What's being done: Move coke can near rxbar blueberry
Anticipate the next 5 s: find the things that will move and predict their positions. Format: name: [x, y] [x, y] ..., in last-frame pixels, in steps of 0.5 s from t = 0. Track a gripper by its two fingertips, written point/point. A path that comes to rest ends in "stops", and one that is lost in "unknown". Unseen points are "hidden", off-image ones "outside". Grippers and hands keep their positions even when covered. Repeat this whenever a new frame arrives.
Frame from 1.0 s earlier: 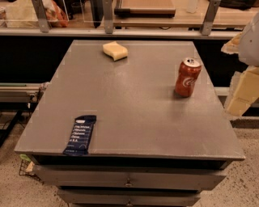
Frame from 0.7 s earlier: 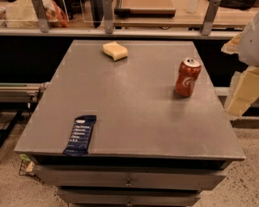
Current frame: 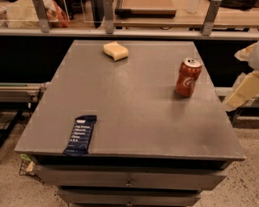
red coke can: [188, 78] [188, 78] [188, 78] [188, 78] [188, 76] [189, 74] [190, 72] [173, 79] [155, 86] [139, 90] [129, 94]
white robot gripper with yellow fingers: [224, 108]/[235, 55] [212, 100]/[231, 59] [197, 95]/[223, 58] [181, 91]/[210, 60] [176, 86]/[201, 61] [176, 81]/[195, 62] [177, 75]/[189, 62] [160, 82]/[171, 68] [143, 89]/[154, 74] [126, 95]/[138, 77] [116, 99]/[128, 80]

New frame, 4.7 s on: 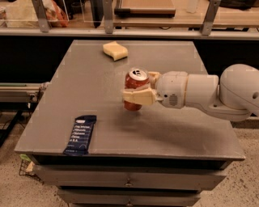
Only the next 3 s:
red coke can: [136, 89] [126, 96] [120, 100] [116, 103] [115, 104] stops
white robot gripper with yellow fingers: [122, 95]/[135, 76] [113, 101]/[125, 82] [106, 105]/[118, 86] [102, 107]/[115, 88] [100, 117]/[116, 87] [108, 122]/[127, 81] [135, 108]/[154, 66]

